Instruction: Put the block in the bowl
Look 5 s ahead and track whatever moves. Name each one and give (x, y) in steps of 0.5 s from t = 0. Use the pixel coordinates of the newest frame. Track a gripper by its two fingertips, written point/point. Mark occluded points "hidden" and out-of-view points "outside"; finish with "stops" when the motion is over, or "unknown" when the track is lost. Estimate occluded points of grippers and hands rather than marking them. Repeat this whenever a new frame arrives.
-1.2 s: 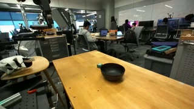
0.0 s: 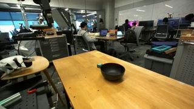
gripper: (52, 23)/(51, 27) (58, 26)/(57, 29) (79, 37)/(74, 38) (90, 44)/(84, 44) (95, 48)/(88, 48) (100, 54)/(92, 54) (103, 59)/(95, 58) (104, 61)/(96, 60) (105, 63)/(96, 62) (105, 65)/(96, 63) (103, 66)/(97, 65)

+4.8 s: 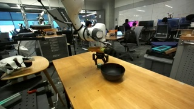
green block: (100, 66) (100, 66) (100, 65) (102, 62) (105, 60) (109, 57) (111, 57) (112, 62) (113, 67) (114, 69) (115, 72)
gripper: (104, 66)/(97, 65) (102, 66)/(98, 65) (102, 66)/(98, 65) (103, 62)/(99, 61) (105, 56)/(102, 55) (110, 54)/(107, 53) (112, 57)/(109, 56) (112, 61)/(109, 60) (114, 69)/(111, 67) (117, 75)/(114, 72) (120, 69)/(115, 64)

